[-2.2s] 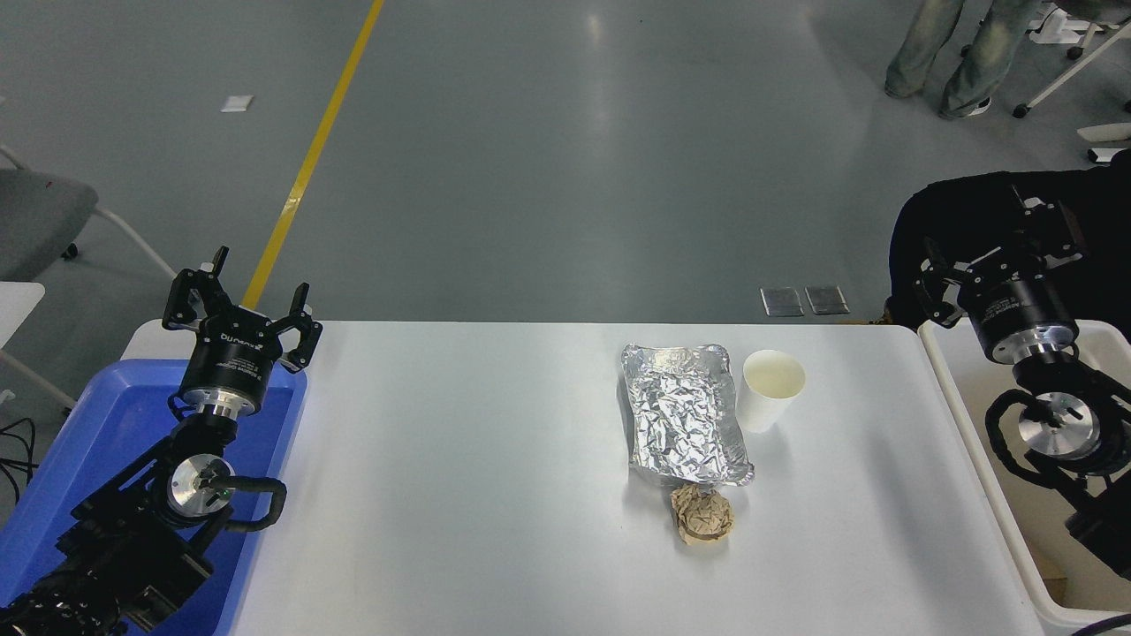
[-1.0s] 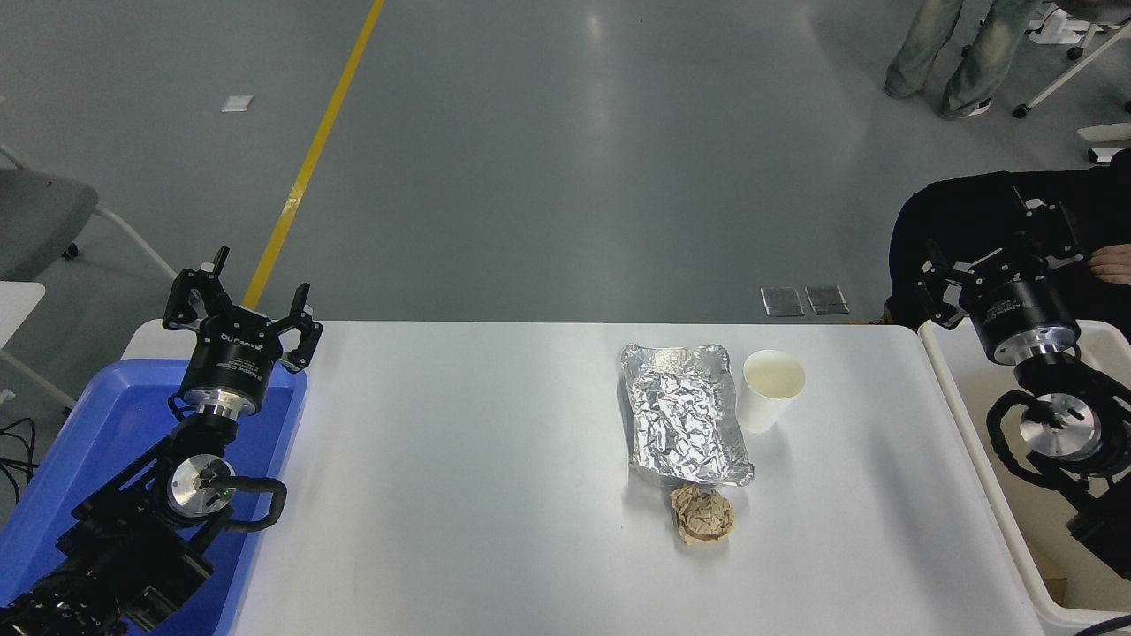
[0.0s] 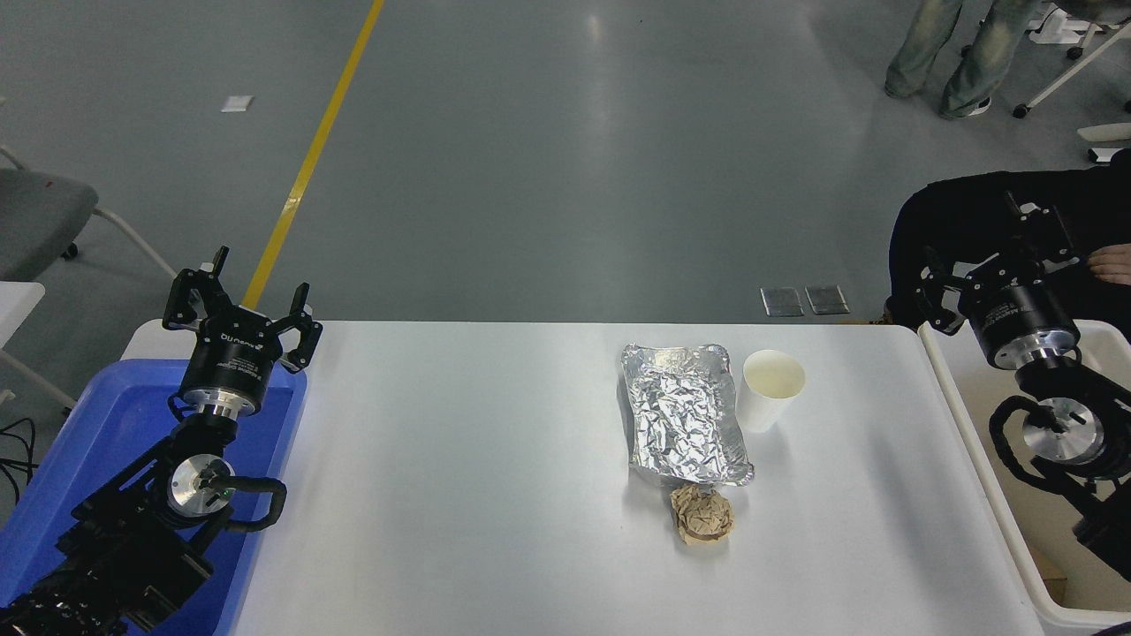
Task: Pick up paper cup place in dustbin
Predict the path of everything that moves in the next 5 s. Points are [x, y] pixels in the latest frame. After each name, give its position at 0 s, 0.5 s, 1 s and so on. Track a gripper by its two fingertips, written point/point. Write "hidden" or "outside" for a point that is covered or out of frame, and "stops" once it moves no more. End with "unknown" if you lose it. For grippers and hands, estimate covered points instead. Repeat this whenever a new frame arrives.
robot's right gripper: [996, 192]/[921, 242] [999, 193]/[925, 244] [944, 190]/[912, 257] [878, 178]/[912, 231] [800, 180]/[860, 214] [772, 243]/[847, 267] [776, 228]/[861, 247] [763, 269]/[846, 285] [771, 357]/[843, 369] [788, 366]/[853, 375] [796, 375]/[854, 382]

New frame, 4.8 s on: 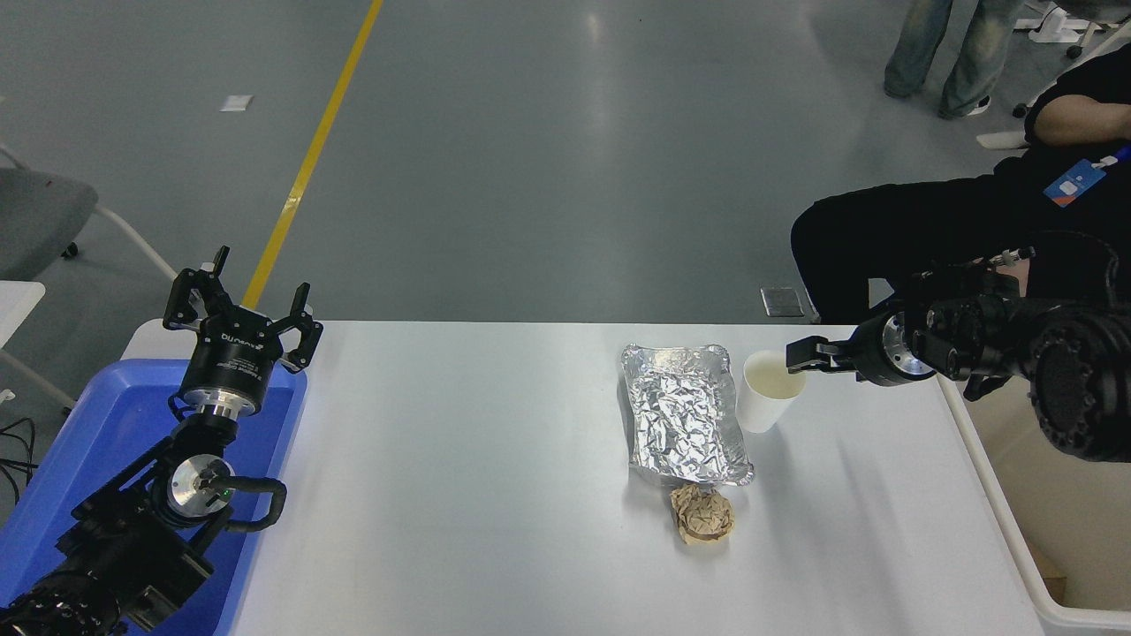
white paper cup: [769, 390] [769, 390] [769, 390] [767, 386] [815, 305] [857, 210] [876, 159] [915, 184] [1029, 254] hidden [1096, 472]
robot's right gripper: [795, 371]/[857, 378] [790, 377]/[846, 383] [799, 389]/[799, 389] [790, 385]/[790, 385] [836, 320]/[836, 320] [893, 205]/[893, 205] [915, 154]/[915, 154] [960, 186]/[960, 186] [1093, 277]/[1093, 277] outside outside

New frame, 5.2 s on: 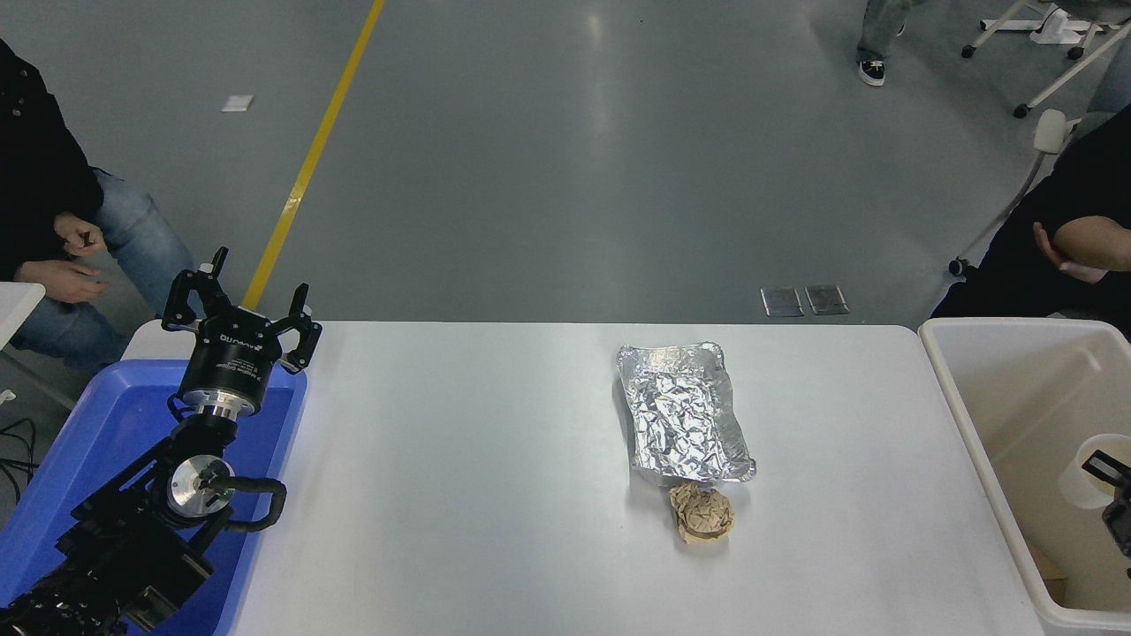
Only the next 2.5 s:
robot's right gripper: outside [1076, 467]/outside [1049, 375]/[1125, 417] [946, 223]/[1025, 244] [835, 229]/[918, 241] [787, 338]/[880, 343]

